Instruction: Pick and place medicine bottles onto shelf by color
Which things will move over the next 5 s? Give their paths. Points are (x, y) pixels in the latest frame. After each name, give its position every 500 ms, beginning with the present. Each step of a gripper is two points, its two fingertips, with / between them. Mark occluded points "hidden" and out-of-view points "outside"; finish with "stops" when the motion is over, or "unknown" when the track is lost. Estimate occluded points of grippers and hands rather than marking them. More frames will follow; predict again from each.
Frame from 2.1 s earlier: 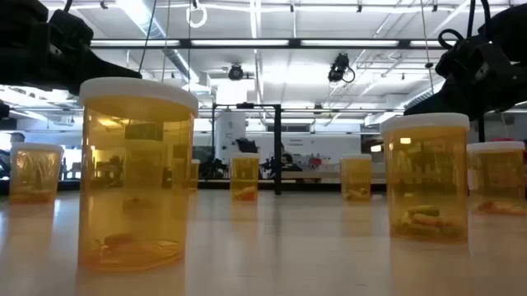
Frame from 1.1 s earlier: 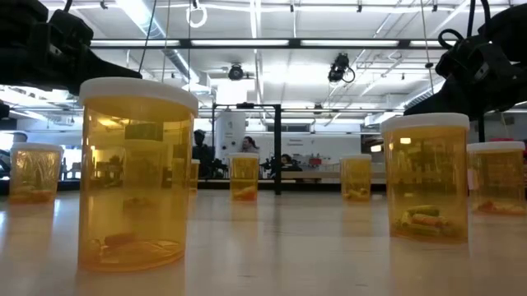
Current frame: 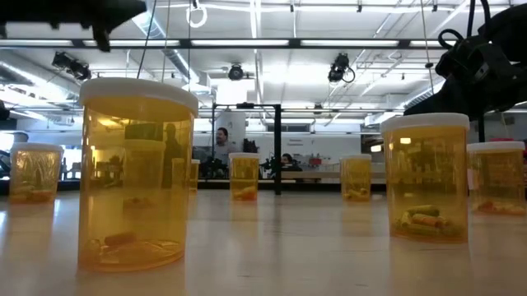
amber pill bottle with white cap: (185, 177) (185, 177) (185, 177) (185, 177) (185, 177) (185, 177) (185, 177) (185, 177) (185, 171) (203, 136) (245, 73)
robot's left gripper: (152, 9)/(151, 6) (212, 20)/(213, 17) (244, 12)/(246, 8) (183, 111)/(202, 102) (180, 144)/(196, 144) (183, 162)/(196, 164) (182, 165)/(195, 168) (184, 166)/(194, 168) (181, 165)/(189, 167) (204, 125)/(213, 124) (238, 59)/(248, 53)
robot's right gripper: (404, 120)/(404, 120) (400, 109)/(400, 109) (393, 61)/(393, 61) (389, 66)/(389, 66) (389, 81)/(389, 82) (389, 82)/(389, 84) (392, 89)/(392, 91) (392, 89)/(392, 91) (392, 89)/(392, 90) (391, 88)/(392, 90) (387, 76)/(388, 78)

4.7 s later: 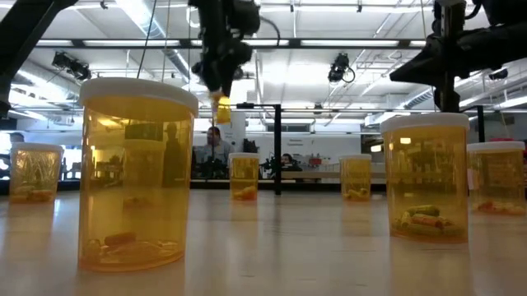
amber pill bottle with white cap: (220, 107) (261, 51) (295, 66) (314, 94) (317, 123) (316, 146) (317, 151) (321, 154) stops
robot's left gripper: (219, 98)/(228, 94) (254, 45)/(265, 37) (293, 53)/(304, 44) (309, 89)/(319, 84) (312, 121)/(319, 122) (315, 133)/(317, 137) (317, 138)/(316, 143) (320, 136)/(319, 142) (317, 133)/(316, 140) (310, 90)/(316, 93) (285, 37)/(287, 21)
robot's right gripper: (388, 80)/(389, 81) (387, 76)/(388, 78) (395, 61)/(395, 63) outside outside outside outside outside outside outside (378, 41)/(379, 47)

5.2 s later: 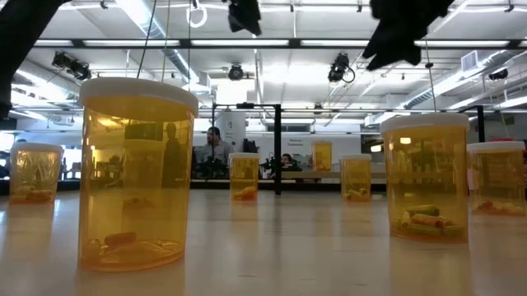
amber pill bottle with white cap: (322, 155) (322, 155) (322, 155) (322, 155) (322, 155) (322, 155) (316, 153) (306, 150) (301, 151) stops
robot's left gripper: (256, 33)/(255, 19) (230, 32)/(231, 25) (221, 55)/(223, 49) (216, 63)/(218, 57) (218, 61)/(220, 55) (225, 56)/(226, 51) stops
robot's right gripper: (362, 61)/(367, 73) (321, 88)/(336, 97) (324, 121)/(329, 125) (320, 140)/(322, 141) (319, 145)/(324, 145) (318, 148)/(324, 148) (314, 146)/(320, 147) (301, 141)/(308, 143) (295, 139)/(303, 141) (297, 145)/(306, 147) (297, 126)/(309, 131)

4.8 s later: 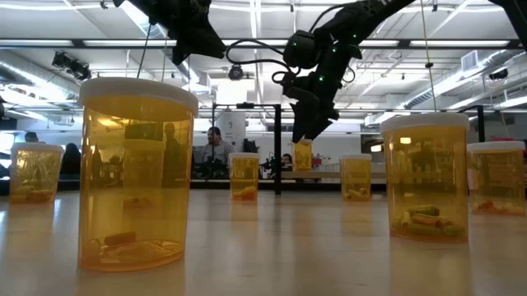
amber pill bottle with white cap: (356, 178) (356, 178) (356, 178) (356, 178) (356, 178) (354, 178) (346, 160) (339, 136) (325, 127) (309, 125) (301, 141)
robot's right gripper: (294, 142)/(305, 144) (323, 114)/(334, 124) (344, 136)/(357, 144) (339, 145)/(356, 151) (351, 167)/(371, 170) (344, 166)/(363, 170) (340, 155)/(356, 160) (321, 120)/(337, 125) (319, 121)/(333, 124) (304, 115)/(316, 121) (294, 134)/(305, 138)

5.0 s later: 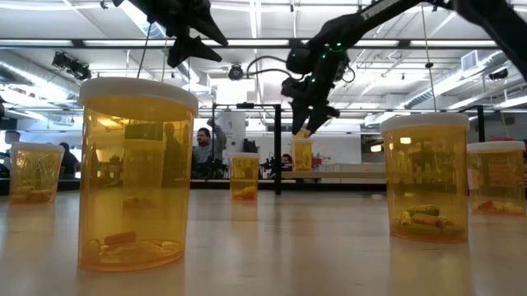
robot's left gripper: (221, 60)/(228, 45) (220, 63)/(226, 49) (219, 65)/(225, 52) (219, 66)/(225, 52) (219, 66)/(225, 52) (218, 67)/(223, 55) (212, 74)/(218, 62) (212, 74)/(219, 60) (214, 68)/(222, 51) stops
robot's right gripper: (294, 134)/(305, 138) (297, 149)/(307, 150) (297, 149)/(306, 151) (295, 148)/(306, 150) (291, 121)/(304, 125) (302, 91)/(319, 99) (361, 102)/(386, 109) (465, 142)/(489, 143) (448, 139)/(480, 144) (473, 164)/(506, 169) (484, 164)/(511, 168)

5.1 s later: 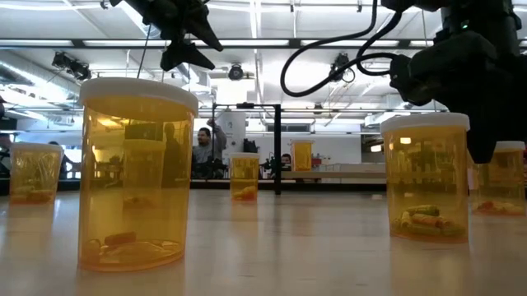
amber pill bottle with white cap: (497, 178) (489, 169) (427, 157) (365, 145) (332, 148) (334, 157) stops
robot's left gripper: (214, 68)/(222, 51) (214, 68)/(222, 52) (214, 68)/(221, 52) (214, 71)/(220, 56) (212, 74)/(219, 60) (212, 74)/(219, 60) (212, 74)/(219, 60) (212, 74)/(219, 60) (212, 74)/(219, 60) (211, 75)/(218, 61) (186, 91)/(196, 79)
robot's right gripper: (485, 164)/(511, 168) (477, 155)/(497, 161) (353, 117)/(368, 126) (341, 124)/(355, 128) (326, 144)/(338, 144) (330, 152)/(342, 151) (327, 152)/(339, 152) (326, 152)/(340, 152) (327, 133)/(342, 134) (303, 90)/(317, 97) (256, 53)/(273, 68)

